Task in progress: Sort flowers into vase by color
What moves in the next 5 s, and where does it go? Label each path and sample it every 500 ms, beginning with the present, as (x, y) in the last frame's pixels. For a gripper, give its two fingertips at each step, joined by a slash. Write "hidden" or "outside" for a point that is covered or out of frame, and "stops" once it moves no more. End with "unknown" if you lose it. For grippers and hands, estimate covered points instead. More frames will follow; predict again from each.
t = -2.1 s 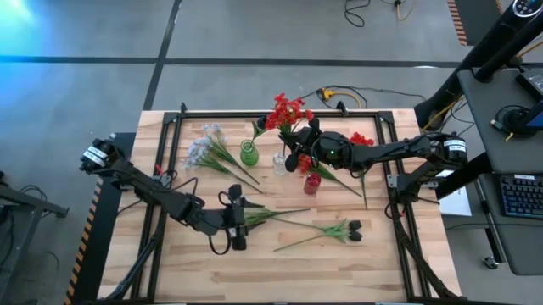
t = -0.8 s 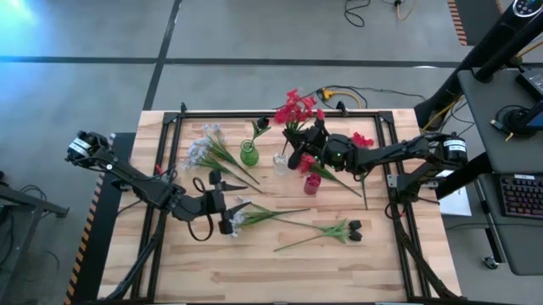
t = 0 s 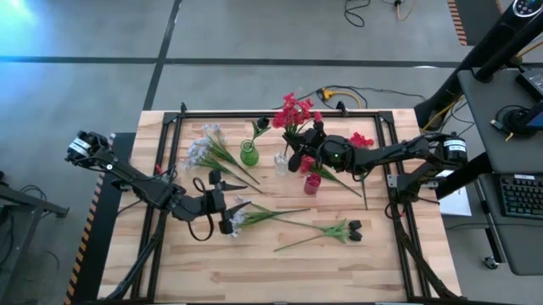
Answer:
red flower bunch: (294, 119) (294, 119) (294, 119) (294, 120) (293, 121) (293, 126) (292, 131) stops

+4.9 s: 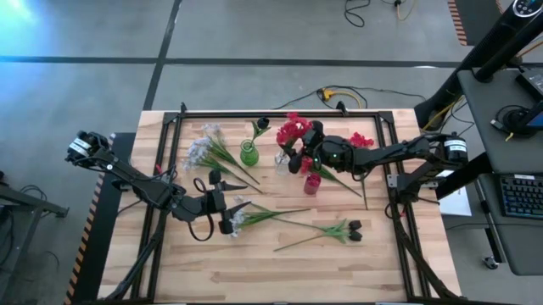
robot's left gripper: (248, 188)/(251, 201) (248, 188)/(251, 201) (248, 188)/(251, 201) (248, 188)/(251, 201) (248, 188)/(250, 201) (247, 183)/(251, 195) (242, 176)/(247, 186) (234, 178)/(239, 188) (234, 168)/(239, 178) (235, 165)/(240, 175) (225, 164)/(231, 173)
robot's right gripper: (279, 143)/(288, 131) (282, 143)/(291, 130) (287, 144)/(296, 131) (291, 144)/(300, 131) (301, 146)/(310, 134) (315, 150)/(325, 140) (331, 156)/(341, 147) (337, 165)/(347, 157) (345, 184)/(353, 177) (346, 200)/(353, 193) (325, 208)/(330, 199)

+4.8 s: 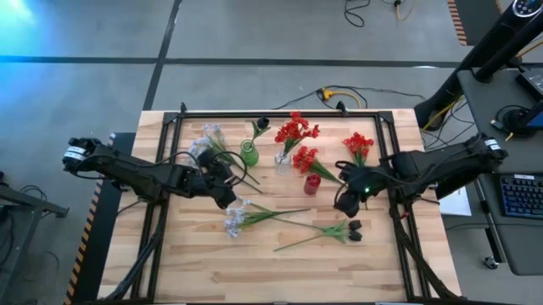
robot's left gripper: (232, 165)/(237, 175) (224, 165)/(230, 174) (222, 174)/(228, 183) (225, 177)/(228, 186) (225, 177)/(226, 185) (223, 179)/(222, 192) (222, 183)/(220, 195) (224, 176)/(221, 188) (229, 169)/(226, 180) stops
robot's right gripper: (333, 207)/(339, 199) (311, 208)/(315, 197) (302, 208)/(306, 195) (303, 207)/(307, 194) (302, 206)/(307, 194) (309, 207)/(313, 195) (314, 206)/(317, 193) stops

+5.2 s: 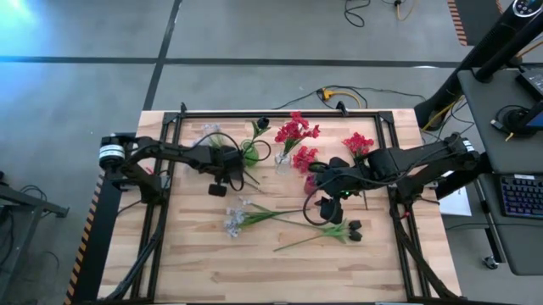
pale blue flower bunch: (211, 164) (205, 171) (203, 174) (200, 177) (200, 177) (203, 182) (212, 193) (219, 196) (223, 193) (230, 196) (238, 204)
robot's left gripper: (230, 172)/(229, 175) (225, 175)/(225, 175) (227, 178)/(227, 178) (225, 180)/(225, 180) (222, 180)/(222, 180) (226, 184)/(226, 184) (234, 204)/(234, 204) (238, 197)/(238, 197) (242, 195)/(242, 195) (252, 201)/(252, 201) (259, 215)/(259, 215)
robot's right gripper: (315, 204)/(318, 190) (315, 203)/(318, 190) (315, 202)/(317, 188) (315, 201)/(317, 187) (314, 201)/(317, 187) (315, 198)/(317, 184) (304, 197)/(305, 182) (310, 214)/(311, 200) (299, 217)/(299, 202) (309, 212)/(308, 197) (304, 215)/(303, 200)

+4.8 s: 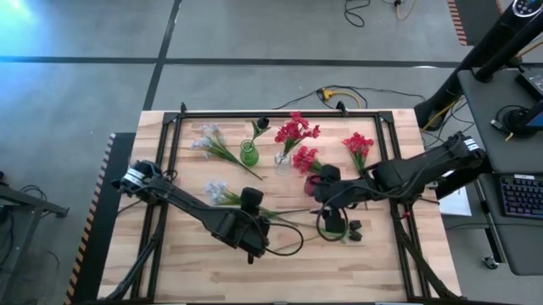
pale blue flower bunch: (237, 202) (241, 208) (240, 201) (239, 193) (236, 193) (234, 195) (232, 197) (234, 189) (236, 180) (238, 171) (263, 162)
robot's left gripper: (257, 207)/(257, 207) (259, 221)/(259, 221) (257, 211)/(257, 211) (263, 207)/(263, 207) (261, 208)/(261, 208) (261, 208)/(261, 208) (262, 207)/(262, 207) (265, 203)/(262, 210) (249, 203)/(248, 212) (250, 212)/(249, 221) (247, 213)/(247, 221)
robot's right gripper: (310, 212)/(310, 197) (299, 225)/(297, 210) (291, 228)/(289, 210) (278, 220)/(279, 203) (271, 219)/(272, 204) (267, 220)/(268, 208) (268, 213)/(268, 211) (268, 204)/(269, 204) (269, 196)/(269, 196) (280, 187)/(280, 186) (297, 174)/(297, 173)

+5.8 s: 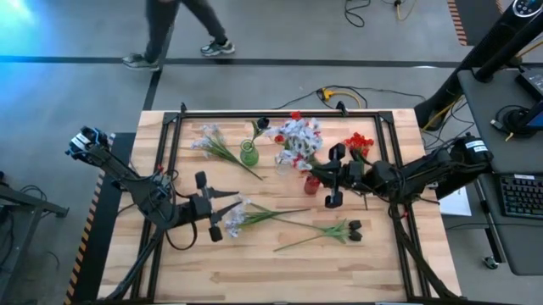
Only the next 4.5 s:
pale blue flower bunch: (301, 147) (316, 145) (325, 144) (314, 149) (303, 154) (294, 159) (291, 161) stops
robot's left gripper: (239, 193)/(241, 201) (237, 188)/(240, 195) (238, 186)/(241, 193) (237, 186)/(240, 192) (237, 186)/(240, 192) (237, 186)/(240, 192) (237, 186)/(240, 192) (249, 196)/(251, 203) (279, 195)/(280, 203) (293, 172)/(295, 179)

